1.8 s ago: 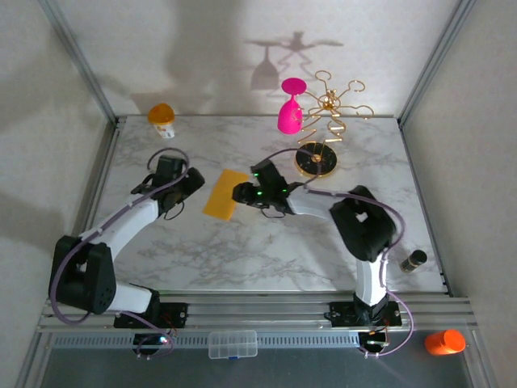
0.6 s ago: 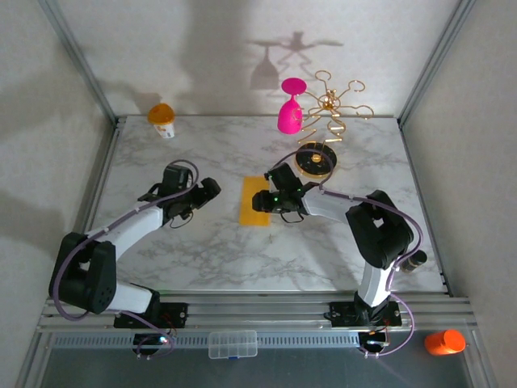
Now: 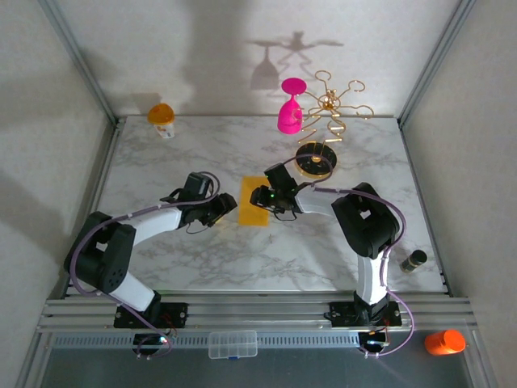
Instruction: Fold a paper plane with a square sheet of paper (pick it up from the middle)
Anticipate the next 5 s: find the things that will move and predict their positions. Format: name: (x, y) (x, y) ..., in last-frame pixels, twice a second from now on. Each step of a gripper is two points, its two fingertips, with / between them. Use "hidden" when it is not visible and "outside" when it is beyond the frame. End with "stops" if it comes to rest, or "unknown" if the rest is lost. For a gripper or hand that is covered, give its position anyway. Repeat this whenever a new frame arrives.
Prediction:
robot's left gripper: (223, 216)/(234, 207) (234, 221)/(241, 216) (239, 221)/(244, 218) (242, 215)/(247, 212) (237, 214)/(243, 208) (238, 216)/(244, 210) (240, 216)/(245, 211) (242, 213)/(246, 209) (243, 212)/(243, 211) (243, 207)/(243, 207) (243, 202)/(243, 202)
robot's right gripper: (254, 201)/(263, 205) (254, 201)/(264, 205) (255, 202)/(264, 205) (255, 202)/(264, 205) (255, 202)/(264, 205) (255, 202)/(264, 205) (255, 202)/(264, 205) (255, 202)/(263, 205) (255, 202)/(264, 205) (259, 198)/(274, 196) (245, 218)/(258, 204)

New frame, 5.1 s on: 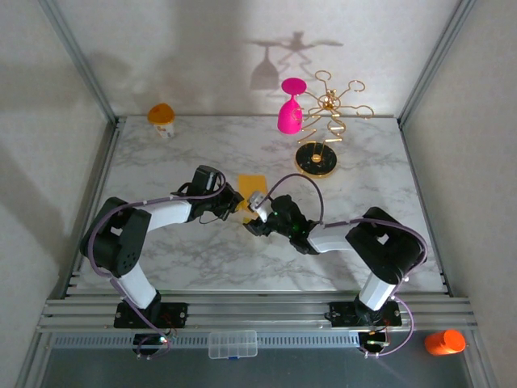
robot's left gripper: (244, 202)/(244, 202) (245, 203)/(245, 203) (237, 208)/(241, 201) (240, 187)/(246, 181) (248, 202)/(252, 200) stops
robot's right gripper: (246, 219)/(257, 205) (245, 213)/(252, 203) (248, 209)/(249, 209) (250, 226)/(251, 226) (251, 230)/(253, 227) (251, 228)/(252, 226) (255, 219)/(256, 218) stops

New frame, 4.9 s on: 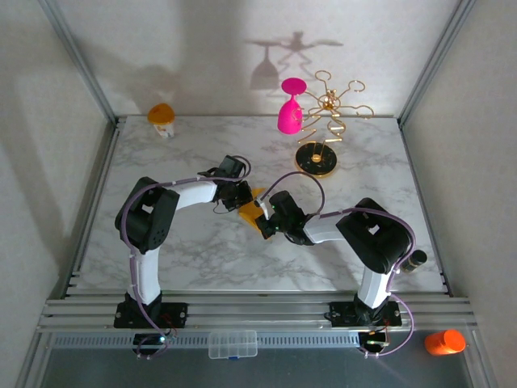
robot's left gripper: (248, 202)/(250, 201) (246, 199)/(250, 197) (245, 208)/(247, 206) (250, 211)/(252, 209) (249, 215)/(250, 214) stops
robot's right gripper: (257, 220)/(258, 220) (257, 220)/(257, 220) (256, 219)/(257, 219) (256, 219)/(256, 219) (256, 219)/(256, 218) (255, 218)/(256, 218) (254, 219)/(258, 216) (254, 211)/(260, 209) (256, 226)/(257, 226) stops

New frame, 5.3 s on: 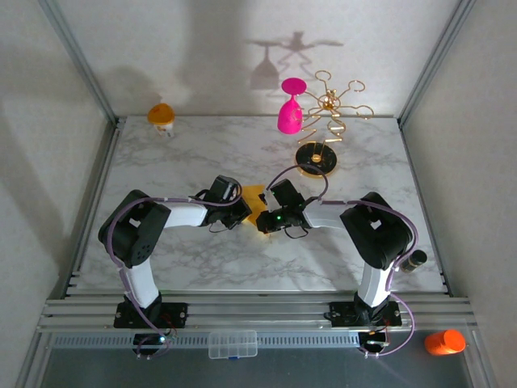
robot's left gripper: (249, 215)/(250, 214) (249, 215)/(250, 214) (249, 215)/(250, 214) (253, 207)/(256, 205) (254, 218)/(255, 217) (252, 218)/(253, 217) (241, 209)/(242, 208) (227, 198)/(229, 197) (247, 211)/(248, 210) stops
robot's right gripper: (258, 227)/(258, 227) (256, 228)/(257, 227) (258, 228)/(259, 228) (258, 229)/(258, 229) (258, 228)/(259, 228) (259, 229)/(259, 229) (258, 227)/(259, 227) (258, 227)/(258, 227) (258, 227)/(258, 227) (260, 228)/(260, 228) (269, 236)/(269, 236)

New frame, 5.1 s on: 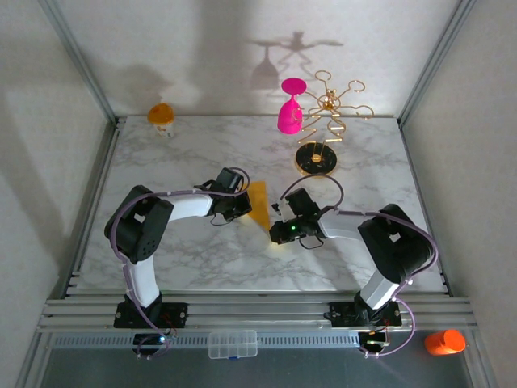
robot's left gripper: (248, 210)/(248, 210) (248, 210)/(248, 210) (248, 210)/(248, 209) (228, 199)/(234, 195) (217, 203)/(227, 193) (233, 210)/(240, 201) (240, 209)/(245, 203) (241, 209)/(245, 205) (241, 210)/(245, 206) (244, 208)/(246, 206) (246, 209)/(248, 207)
robot's right gripper: (271, 238)/(271, 238) (259, 213)/(260, 213) (262, 220)/(262, 220) (262, 220)/(262, 220) (255, 203)/(259, 204) (259, 207)/(264, 208) stops

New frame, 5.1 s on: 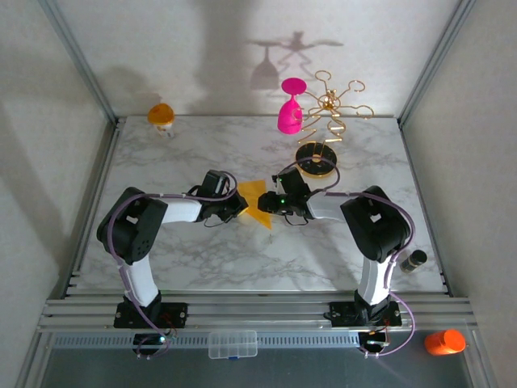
robot's left gripper: (247, 208)/(247, 207) (247, 205)/(248, 204) (247, 207)/(248, 206) (247, 207)/(248, 207) (247, 207)/(248, 206) (231, 193)/(236, 187) (239, 207)/(240, 206) (243, 209)/(244, 207) (243, 210)/(246, 206) stops
robot's right gripper: (260, 205)/(267, 207) (262, 206)/(272, 203) (260, 224)/(269, 219) (261, 220)/(266, 217) (261, 220)/(264, 218) (261, 220)/(263, 218) (261, 220)/(264, 219) (261, 221)/(264, 219) (262, 220)/(264, 219) (262, 221)/(264, 220) (260, 217)/(265, 215)

